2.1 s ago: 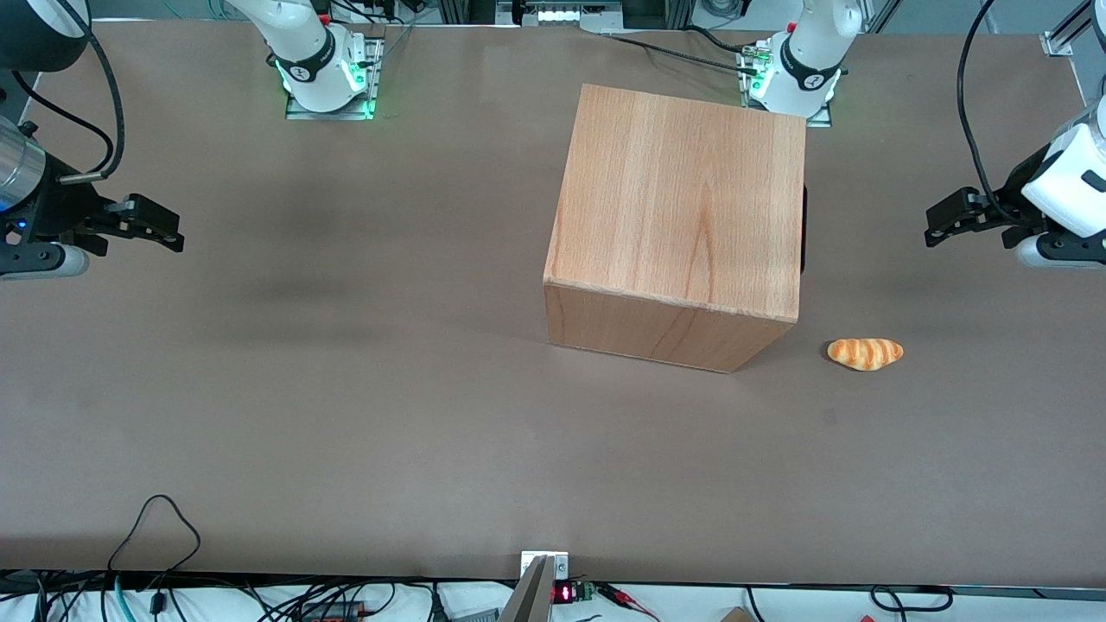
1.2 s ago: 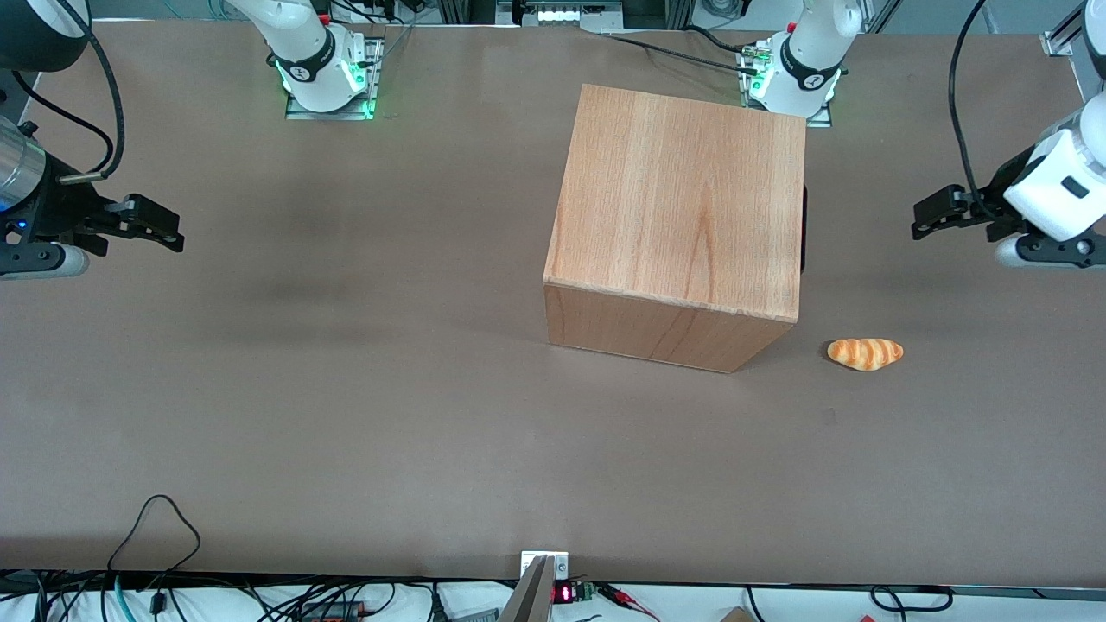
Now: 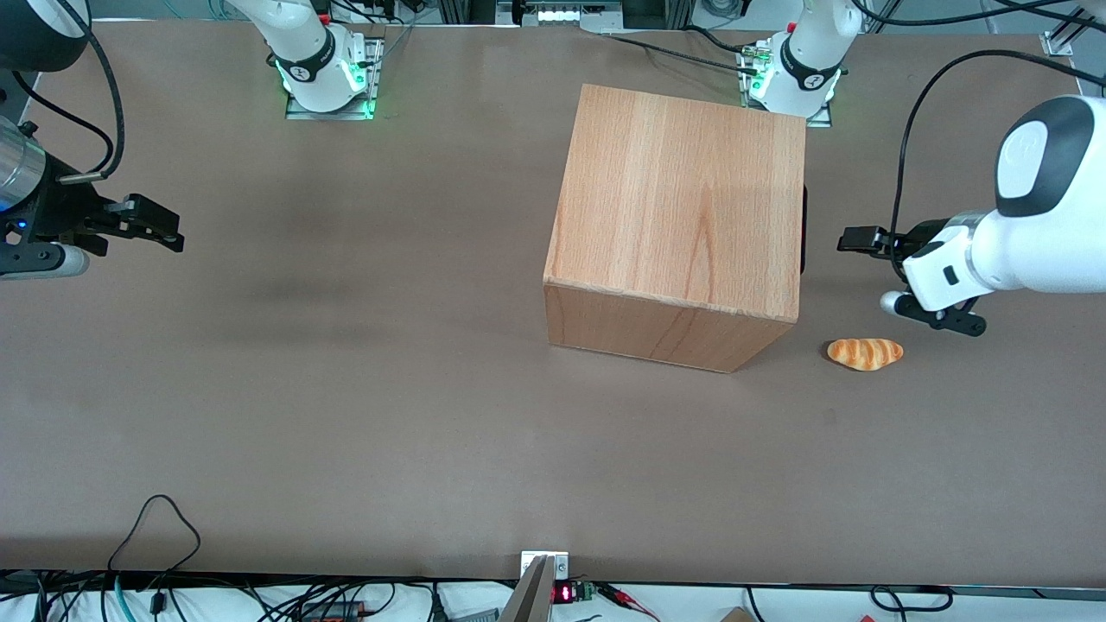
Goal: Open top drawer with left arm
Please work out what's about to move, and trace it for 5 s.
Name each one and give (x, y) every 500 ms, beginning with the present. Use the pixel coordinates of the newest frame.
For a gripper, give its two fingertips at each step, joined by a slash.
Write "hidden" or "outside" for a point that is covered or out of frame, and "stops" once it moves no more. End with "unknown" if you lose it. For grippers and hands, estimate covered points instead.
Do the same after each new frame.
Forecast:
wooden drawer with black handle: (700, 237) (700, 237) (700, 237) (700, 237) (700, 237) (702, 237) (710, 237) (735, 240) (768, 243) (803, 246) (837, 251)
gripper: (842, 244)/(893, 260) (827, 246)/(872, 262) (816, 235)/(858, 253) (805, 231)/(846, 250) (798, 234)/(836, 254) (791, 245)/(829, 264) (800, 250)/(840, 269) (827, 256)/(867, 275) (862, 263)/(903, 279) (898, 273)/(939, 285) (926, 278)/(965, 287)

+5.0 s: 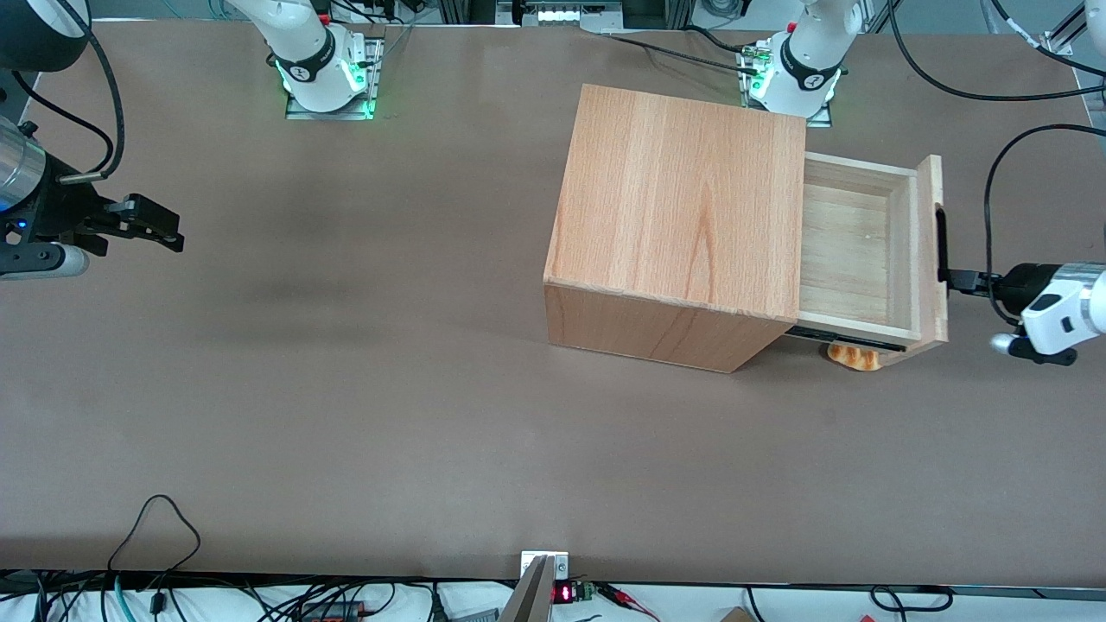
wooden drawer with black handle: (836, 251) (860, 252) (863, 252) stops
gripper: (924, 278)/(964, 287) (946, 283)/(986, 290) (949, 284)/(987, 296) (950, 284)/(987, 298) (955, 285)/(992, 299) (956, 285)/(993, 299) (957, 285)/(993, 299) (960, 285)/(996, 300) (976, 286)/(1014, 301) (1008, 262)/(1047, 279) (1014, 245)/(1061, 262)

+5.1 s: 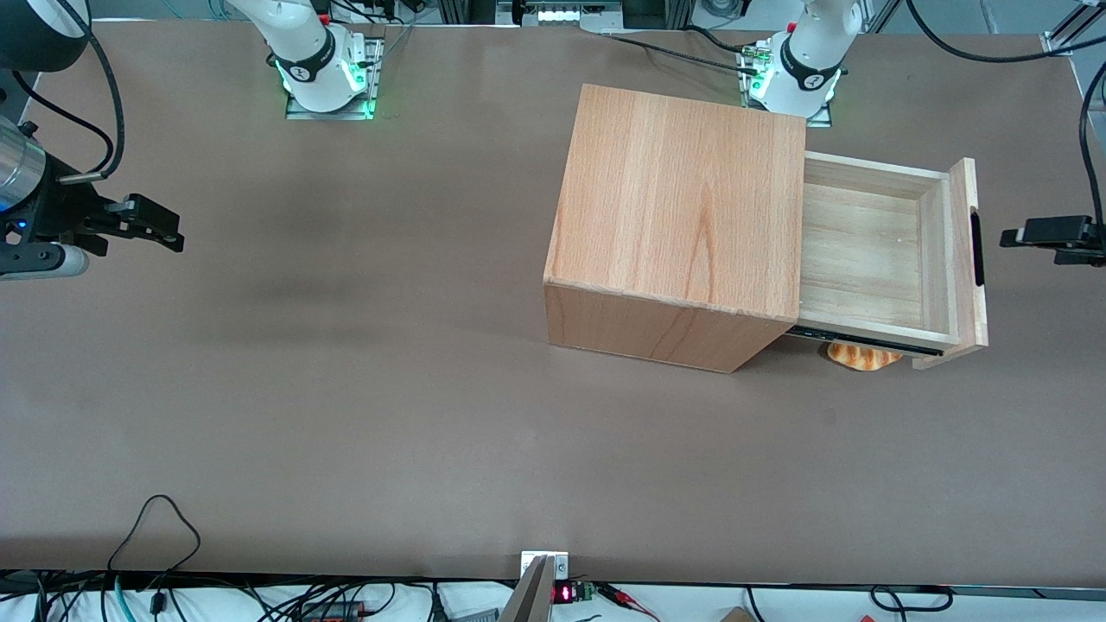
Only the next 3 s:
gripper: (1003, 240)/(1053, 256) (943, 222)/(1006, 236) (922, 217)/(989, 225) (934, 211)/(1001, 216) (927, 210)/(991, 213) (942, 222)/(1010, 224) (947, 235)/(1015, 236)

